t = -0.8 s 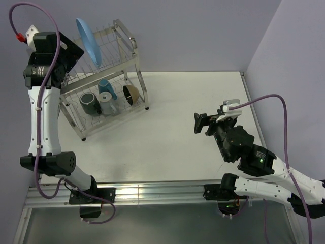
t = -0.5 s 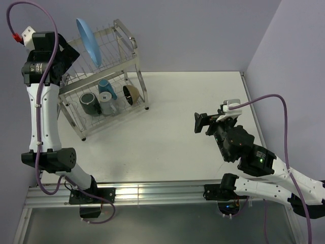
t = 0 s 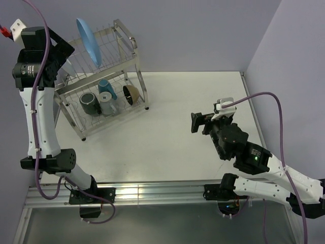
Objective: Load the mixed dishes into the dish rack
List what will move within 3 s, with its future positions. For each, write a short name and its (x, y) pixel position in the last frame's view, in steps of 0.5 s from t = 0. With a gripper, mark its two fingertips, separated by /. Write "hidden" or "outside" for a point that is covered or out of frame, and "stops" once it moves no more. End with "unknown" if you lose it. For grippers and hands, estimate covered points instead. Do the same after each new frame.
robot's left gripper: (51, 66)/(66, 48) (45, 72)/(60, 53) (62, 92)/(79, 78) (115, 110)/(129, 105) (131, 139)/(141, 140) (130, 149)/(137, 151) (134, 155)/(141, 155)
robot's right gripper: (192, 113)/(213, 109) (188, 113)/(209, 108) (176, 119)/(195, 115) (171, 136)/(186, 135) (177, 142)/(189, 143) (185, 144)/(195, 145) (185, 146)/(195, 148)

